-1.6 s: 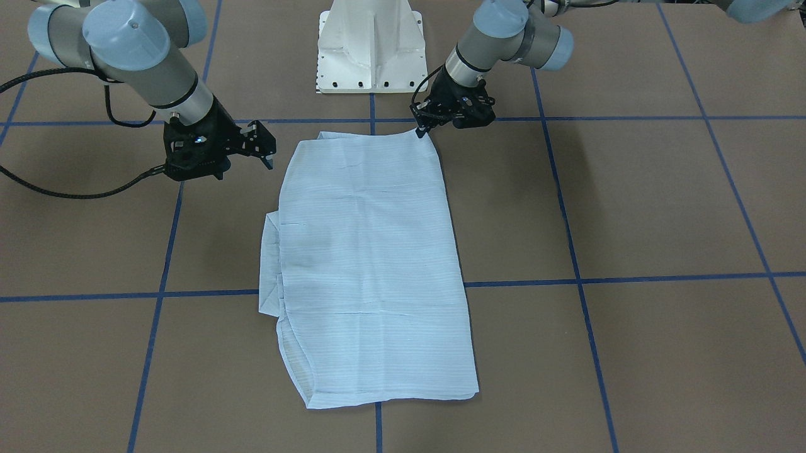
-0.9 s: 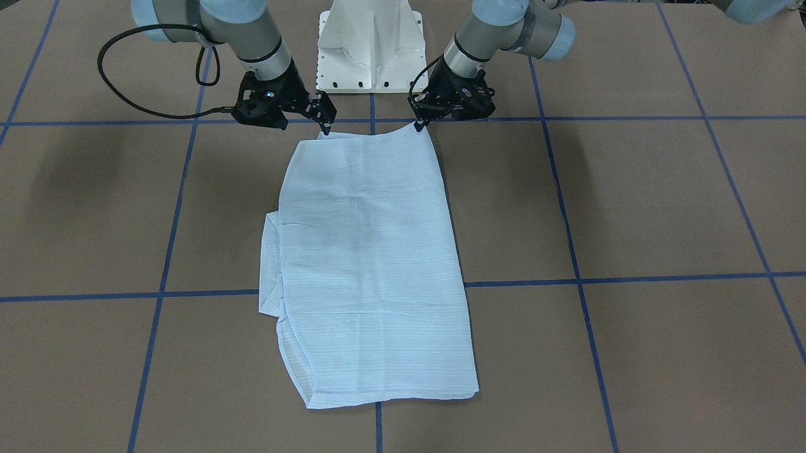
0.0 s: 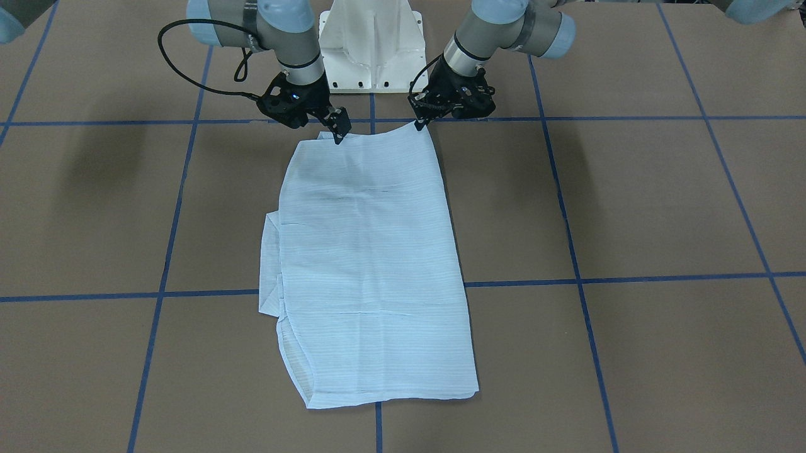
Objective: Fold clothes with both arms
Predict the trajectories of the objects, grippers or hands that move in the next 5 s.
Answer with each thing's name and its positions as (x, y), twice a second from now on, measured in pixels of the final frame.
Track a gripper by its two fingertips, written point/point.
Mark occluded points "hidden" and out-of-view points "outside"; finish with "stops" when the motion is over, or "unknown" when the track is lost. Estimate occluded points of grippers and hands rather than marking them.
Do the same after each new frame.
light blue shirt: (370, 274) (370, 274) (370, 274) (370, 274) (370, 274) (370, 274) (370, 274) (370, 273) (369, 260) (367, 236) (369, 203)
robot's left gripper: (417, 130)/(417, 130) (417, 130)/(417, 130) (418, 130)/(417, 130) (418, 129)/(417, 130) (417, 129)/(417, 129) (418, 130)/(417, 130) (418, 130)/(417, 130) (417, 130)/(416, 130) (416, 125)/(415, 125) (420, 105)/(419, 105) (418, 47)/(418, 47)
robot's right gripper: (338, 142)/(306, 126) (339, 148)/(307, 130) (338, 147)/(309, 131) (336, 146)/(313, 133) (335, 147)/(312, 135) (334, 146)/(315, 136) (329, 144)/(320, 139) (325, 141)/(325, 141) (326, 136)/(326, 136) (325, 108)/(325, 108) (332, 52)/(332, 52)

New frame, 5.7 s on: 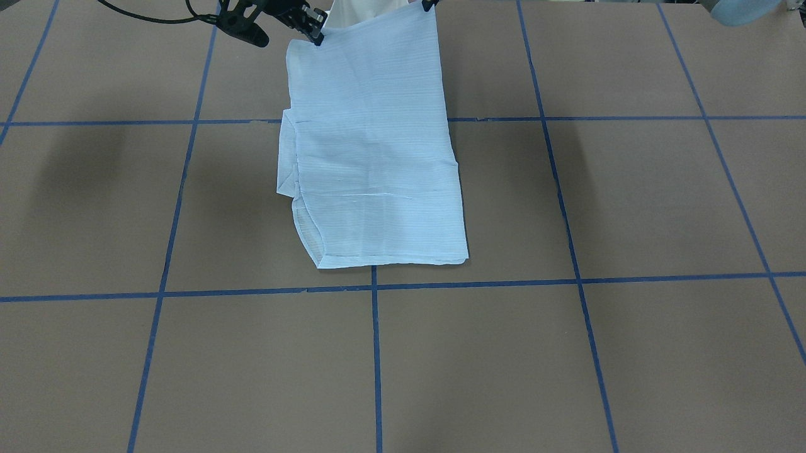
light blue shirt: (374, 145) (375, 164) (377, 183) (378, 199) stops
robot's left gripper: (426, 12)/(425, 12) (435, 60)/(435, 60) (440, 115)/(439, 115) (449, 163)/(448, 163) (451, 203)/(451, 203) (455, 215)/(454, 215) (453, 219)/(452, 219) (476, 220)/(447, 226) (508, 227)/(470, 236) (597, 247)/(551, 252) (762, 260)/(702, 256)
robot's right gripper: (320, 44)/(320, 43) (314, 96)/(314, 95) (313, 144)/(313, 144) (331, 169)/(331, 169) (336, 199)/(335, 199) (336, 228)/(336, 228) (339, 235)/(336, 233) (356, 240)/(322, 225) (338, 247)/(295, 235) (200, 284)/(143, 277) outside

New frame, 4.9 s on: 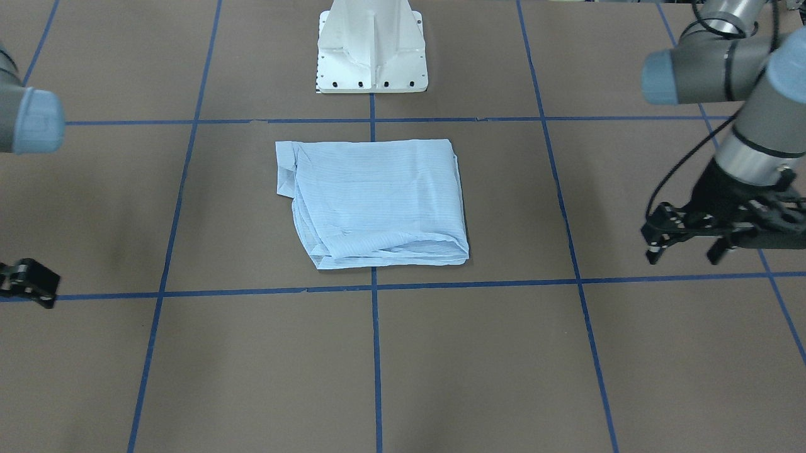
robot's left gripper: (714, 262)/(657, 260) outside/(798, 236) outside outside outside outside outside outside stops
robot's right gripper: (48, 302)/outside outside outside outside outside outside outside outside outside outside outside

